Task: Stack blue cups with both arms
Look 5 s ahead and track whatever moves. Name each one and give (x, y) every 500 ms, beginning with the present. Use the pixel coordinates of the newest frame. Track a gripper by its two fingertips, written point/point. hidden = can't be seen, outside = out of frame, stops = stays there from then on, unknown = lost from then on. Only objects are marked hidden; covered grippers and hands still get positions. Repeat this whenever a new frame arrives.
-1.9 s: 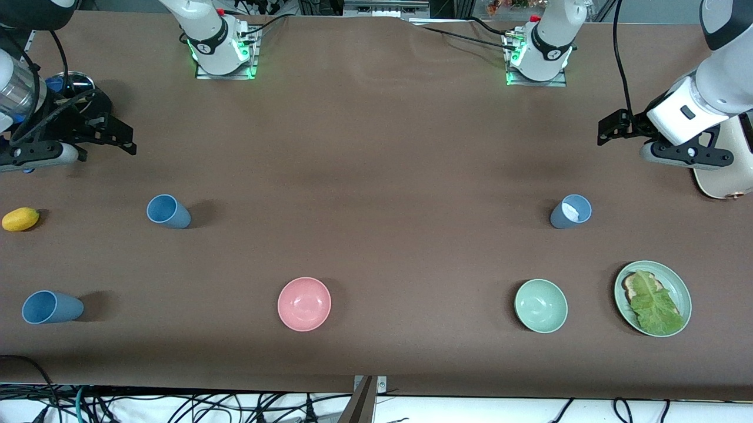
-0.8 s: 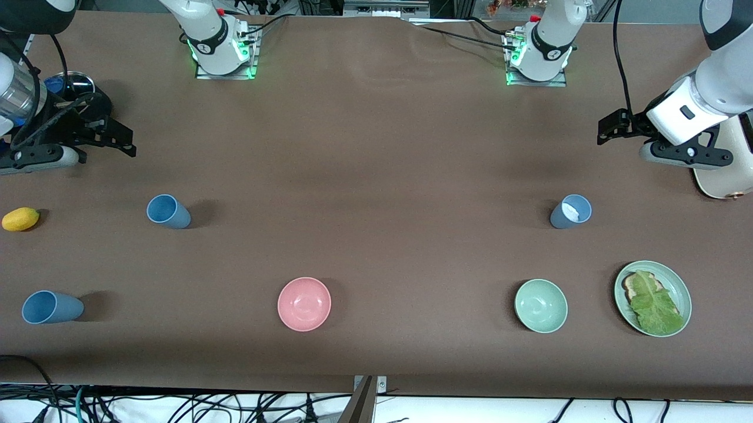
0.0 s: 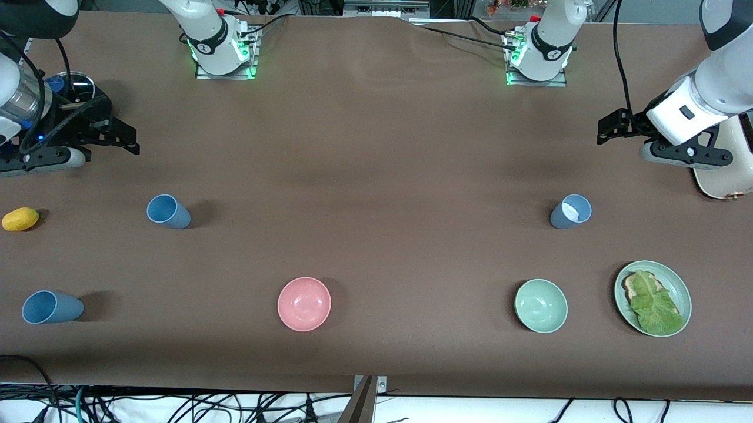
blue cup with pale interior: (571, 211) (571, 211) (571, 211) (568, 211) (566, 211) (551, 210) (486, 203) (465, 200) (443, 196) (421, 193) (420, 193)
robot's left gripper: (600, 140)/(643, 146) (596, 160)/(637, 165) (579, 201)/(614, 205) (575, 210)/(606, 215) (578, 209)/(588, 211) (568, 212)/(568, 212) (499, 201)/(500, 201) (437, 187)/(438, 187) (427, 192)/(436, 191) (440, 194)/(474, 191) (518, 190)/(557, 191)
robot's right gripper: (91, 157)/(136, 151) (96, 157)/(140, 151) (101, 158)/(145, 151) (104, 158)/(147, 152) (104, 159)/(147, 153) (104, 159)/(148, 152) (105, 159)/(148, 152) (128, 185)/(167, 179) (154, 206)/(189, 200) (158, 218)/(191, 211) (160, 215)/(192, 209)

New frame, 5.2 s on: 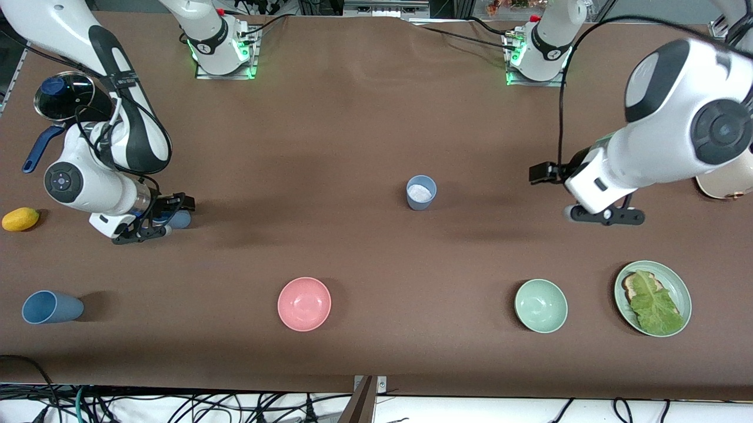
blue cup: (168, 211) (168, 211) (175, 217) (245, 214) (339, 181) (388, 173) (415, 171) (421, 174) (422, 187) stops
robot's left gripper: (534, 178)/(575, 181) (574, 160)/(619, 169) (580, 153)/(624, 162) (582, 149)/(626, 158) stops
robot's right gripper: (159, 214)/(190, 208) (179, 211)/(185, 210) (185, 214)/(187, 214) (253, 208)/(255, 207) (347, 181)/(349, 181) (397, 174)/(399, 174) (424, 164)/(426, 164) (433, 173)/(435, 173) (432, 185)/(433, 186) stops

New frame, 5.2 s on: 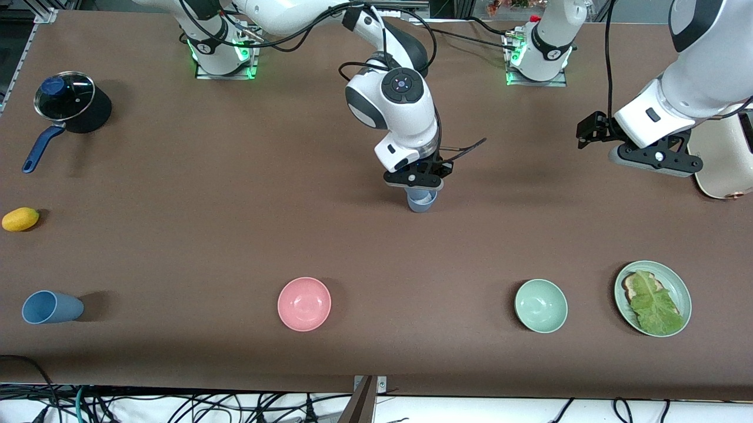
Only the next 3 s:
robot's right gripper: (428, 182)/(430, 182) (418, 180)/(442, 183) (377, 192)/(414, 195) (259, 201)/(301, 201) (165, 171)/(209, 170) (75, 137)/(120, 136) (59, 130)/(108, 130)

